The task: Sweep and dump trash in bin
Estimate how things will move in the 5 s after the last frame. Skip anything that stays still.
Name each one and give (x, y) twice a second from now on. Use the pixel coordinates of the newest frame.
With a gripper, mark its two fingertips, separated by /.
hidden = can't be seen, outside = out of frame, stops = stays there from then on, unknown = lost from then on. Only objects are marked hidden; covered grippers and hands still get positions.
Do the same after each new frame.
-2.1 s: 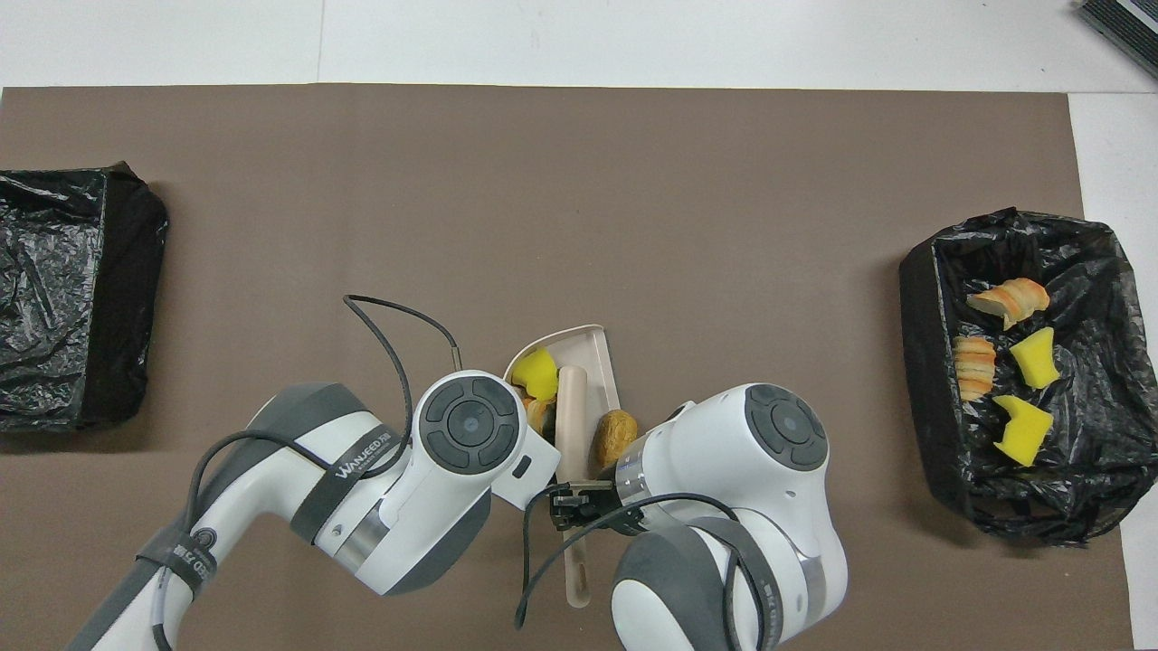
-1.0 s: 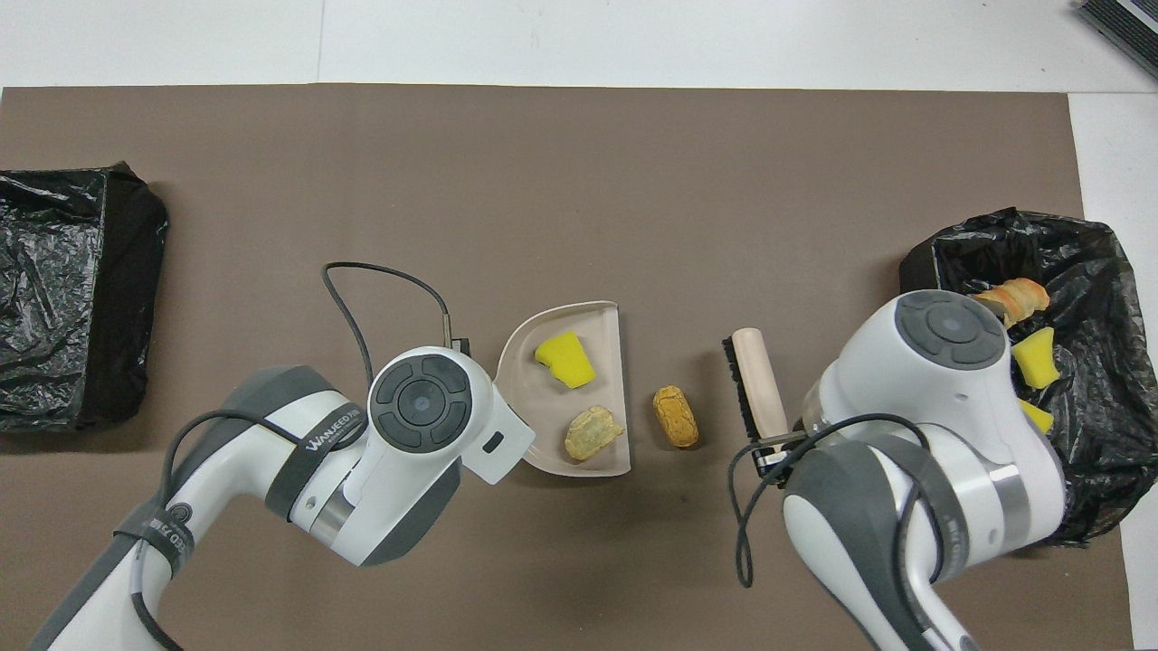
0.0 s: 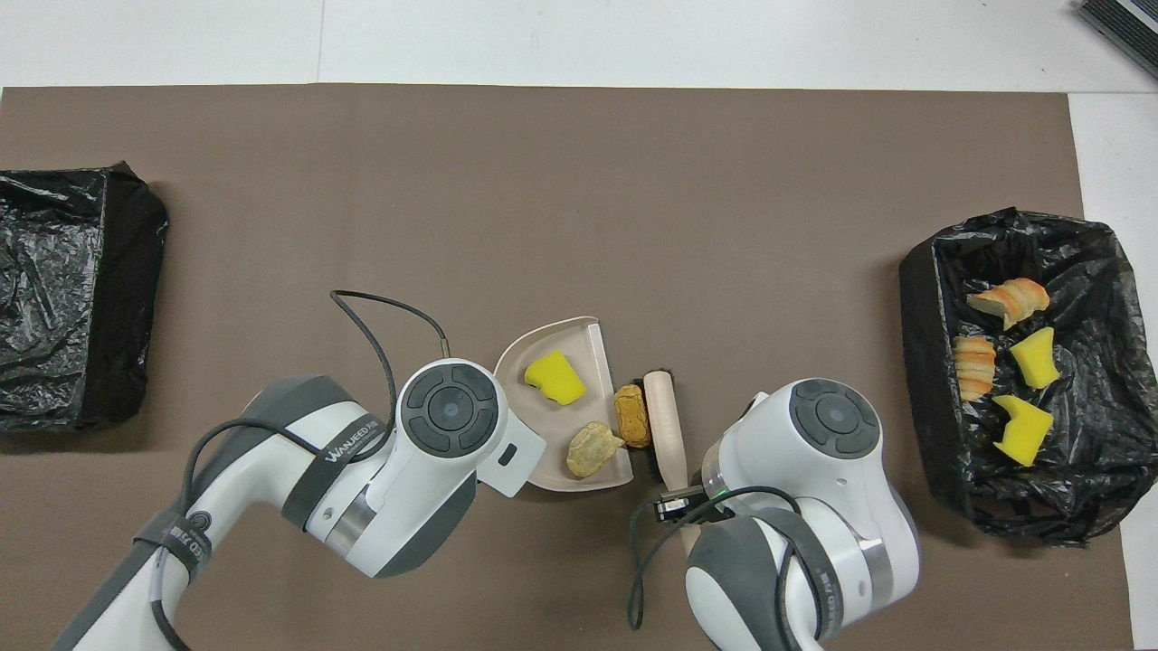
beige dustpan: (545, 412) (538, 412) (526, 410) (517, 404) (391, 369) (198, 332) (36, 302) (2, 298) (0, 298) hidden hidden
beige hand brush: (675, 483) (600, 485) (643, 476) (721, 454) (699, 463) (603, 516) (530, 558) stops
yellow sponge piece: (554, 376) (540, 360) (535, 359) (528, 351) (407, 316) (203, 278) (47, 250) hidden hidden (27, 233) (33, 230)
pale bread piece: (592, 448) (529, 452) (517, 426) (508, 417) (380, 388) (176, 357) (20, 333) hidden hidden (18, 304) (14, 304)
golden brown nugget: (633, 416) (548, 407) (551, 424) (543, 416) (418, 387) (217, 352) (63, 325) hidden hidden (56, 313) (56, 313)
robot's left gripper: (462, 437)/(458, 414) (454, 434)/(452, 411) (445, 425)/(444, 402) (437, 415)/(437, 392) (299, 388)/(299, 363) (64, 356)/(62, 328) outside outside outside outside outside
robot's right gripper: (697, 515)/(680, 518) (614, 523)/(597, 525) (662, 514)/(644, 516) (752, 487)/(732, 492) (721, 496)/(700, 498) (600, 560)/(579, 561) (545, 606)/(525, 608) (542, 612)/(523, 614) (536, 617)/(516, 619) (552, 613)/(504, 616) (610, 557)/(533, 556)

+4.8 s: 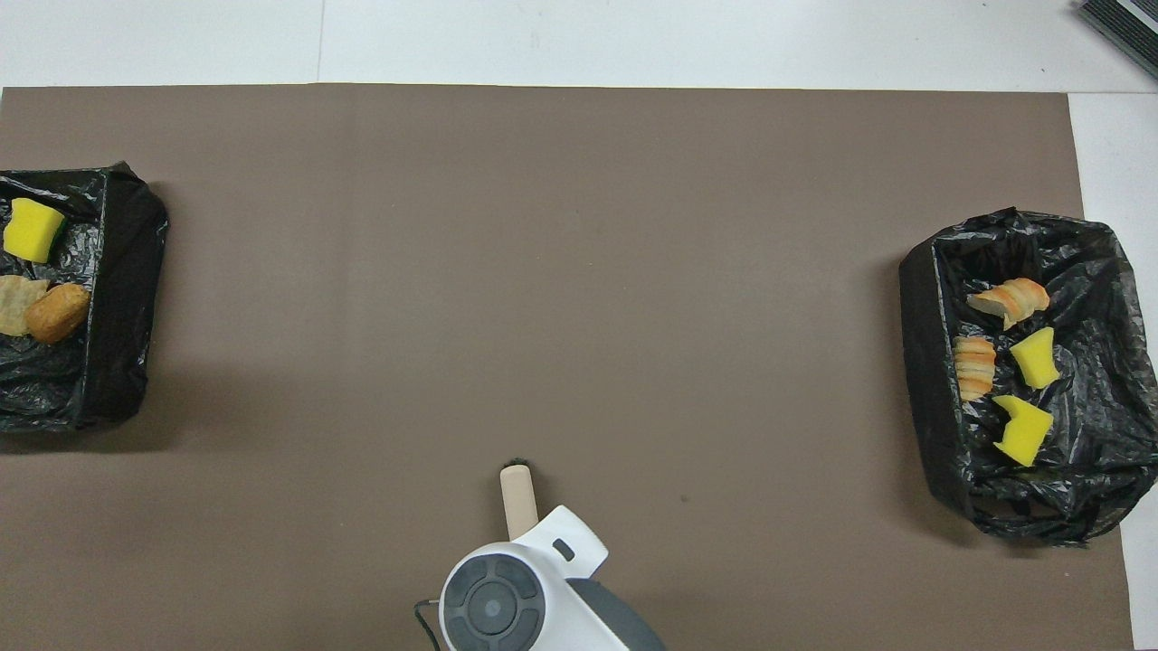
beige dustpan: hidden hidden (139, 236) (342, 237) (482, 270) (530, 327) (534, 342) stops
robot's left gripper: outside outside (31, 257)/(24, 230) (273, 299)/(254, 281) (466, 347)/(443, 341) (536, 398)/(513, 395) (536, 406)/(511, 404) (550, 402)/(483, 397) (526, 384)/(455, 379) (487, 378)/(414, 369) (355, 329)/(270, 312)
robot's right gripper: (573, 590)/(500, 590) (672, 492)/(594, 488) (789, 371)/(713, 372) (943, 301)/(862, 306) (1086, 286)/(994, 289) outside/(1080, 291) outside/(1066, 300) (1090, 298)/(992, 297) (1096, 294)/(998, 295) (1120, 296)/(1021, 293) (1107, 304)/(1011, 301)

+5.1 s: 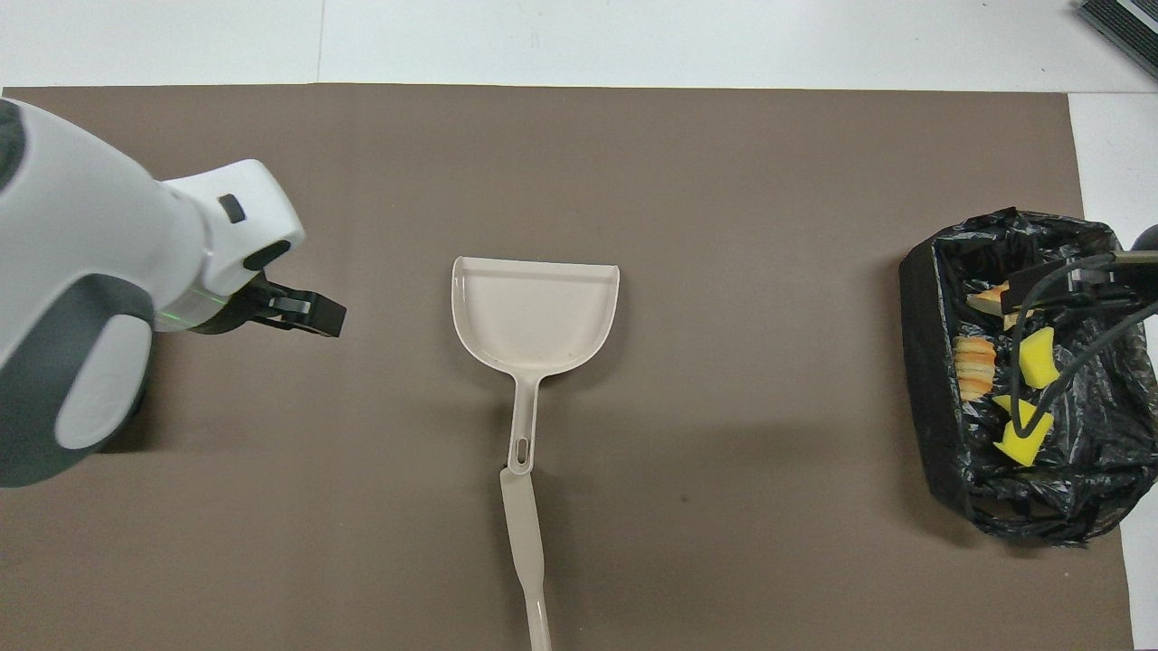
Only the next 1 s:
robot's left gripper: (321, 323)/(232, 305) (189, 301)/(87, 285) (172, 304)/(70, 285)

